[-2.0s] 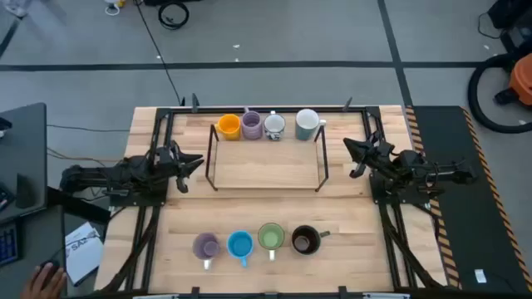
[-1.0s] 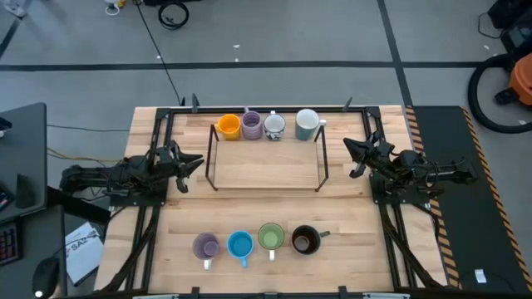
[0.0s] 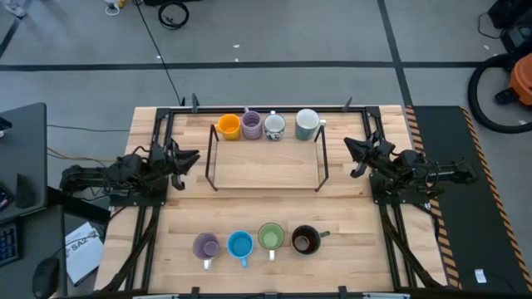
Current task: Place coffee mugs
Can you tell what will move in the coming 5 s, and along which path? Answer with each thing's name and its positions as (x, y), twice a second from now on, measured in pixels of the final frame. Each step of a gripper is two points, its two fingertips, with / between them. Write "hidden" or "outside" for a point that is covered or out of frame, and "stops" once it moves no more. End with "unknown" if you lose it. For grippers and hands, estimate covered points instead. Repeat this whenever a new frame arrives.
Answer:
robot's left gripper: (199, 151)/(200, 155) (196, 149)/(197, 153) (203, 145)/(204, 149) (224, 133)/(226, 137) (236, 122)/(238, 125) (245, 122)/(246, 126) (238, 126)/(239, 130) (234, 132)/(236, 141) (233, 129)/(235, 137) stops
robot's right gripper: (345, 138)/(345, 137) (345, 138)/(345, 138) (349, 139)/(349, 139) (339, 134)/(340, 133) (331, 131)/(331, 131) (336, 129)/(336, 129) (340, 132)/(340, 132) (338, 135)/(338, 135) stops

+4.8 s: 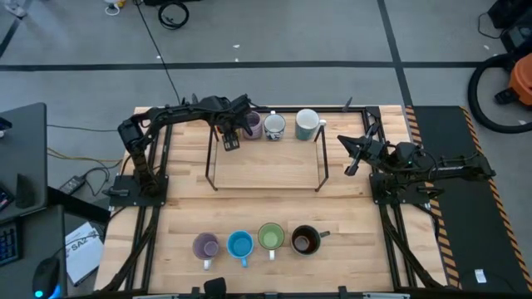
yellow mug: (229, 127) (229, 127) (226, 116) (225, 107) (234, 109) (242, 137) (238, 144) (233, 141) (228, 144) (226, 142) (225, 141)
robot's left gripper: (230, 129)/(232, 136) (231, 132)/(231, 134) (229, 127)/(229, 128) (230, 105)/(230, 106) (241, 114)/(241, 115) (248, 146)/(249, 147) (240, 148)/(240, 149) (239, 148)/(239, 149) (232, 147)/(232, 148) (228, 148)/(228, 149) (228, 147)/(229, 152)

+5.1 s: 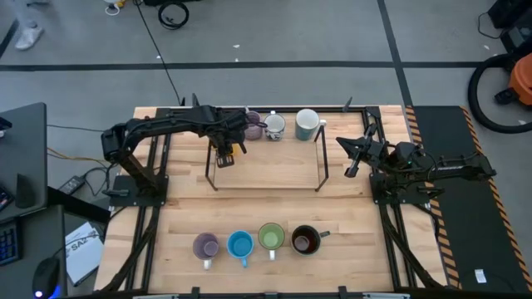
purple ribbed mug: (251, 125) (251, 125) (251, 125) (251, 125) (251, 125) (251, 125) (251, 125) (249, 125) (248, 121) (250, 136) (251, 142)
robot's left gripper: (228, 146)/(229, 152) (232, 137)/(234, 145) (243, 129)/(244, 136) (250, 125)/(251, 132) (256, 123)/(257, 130) (254, 124)/(255, 130) (253, 127)/(254, 132) (250, 129)/(250, 131) (250, 128)/(250, 129) (254, 142)/(254, 144) (257, 150)/(257, 152)

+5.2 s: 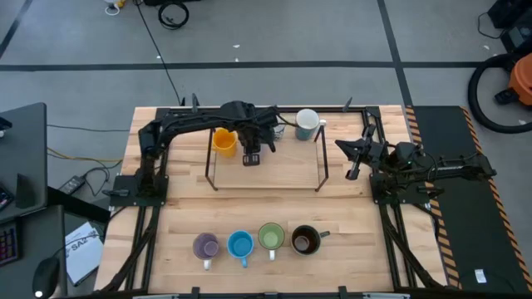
robot's left gripper: (257, 149)/(257, 151) (253, 148)/(253, 150) (251, 148)/(251, 150) (250, 147)/(250, 151) (252, 139)/(253, 147) (267, 127)/(269, 136) (277, 124)/(278, 133) (275, 127)/(276, 135) (277, 128)/(278, 136) (275, 133)/(276, 136) (274, 135)/(274, 136)

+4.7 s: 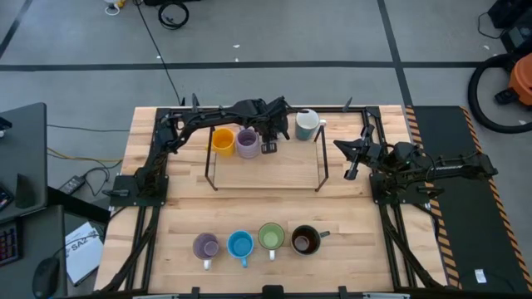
robot's left gripper: (275, 135)/(275, 136) (274, 130)/(274, 132) (275, 135)/(275, 136) (277, 144)/(277, 145) (274, 145)/(274, 146) (271, 147)/(271, 148) (272, 144)/(272, 150) (278, 134)/(278, 141) (294, 122)/(295, 130) (303, 123)/(303, 130) (290, 149)/(290, 154)

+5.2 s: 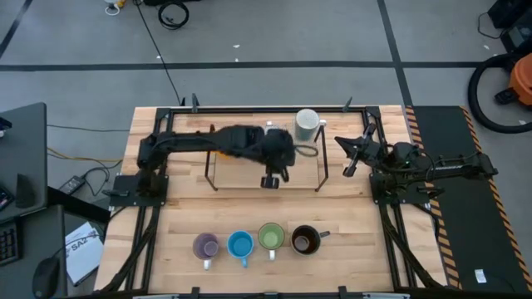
robot's left gripper: (286, 161)/(286, 166) (273, 179)/(273, 184) (266, 189)/(267, 194) (253, 174)/(254, 179) (250, 170)/(251, 175) stops
robot's right gripper: (335, 138)/(335, 138) (322, 147)/(322, 147) (308, 141)/(308, 141) (293, 126)/(295, 123) (294, 124)/(296, 119) (299, 126)/(301, 121) (301, 128)/(302, 124) (302, 133)/(303, 129) (302, 133)/(302, 132) (302, 132)/(302, 131) (300, 123)/(300, 122)

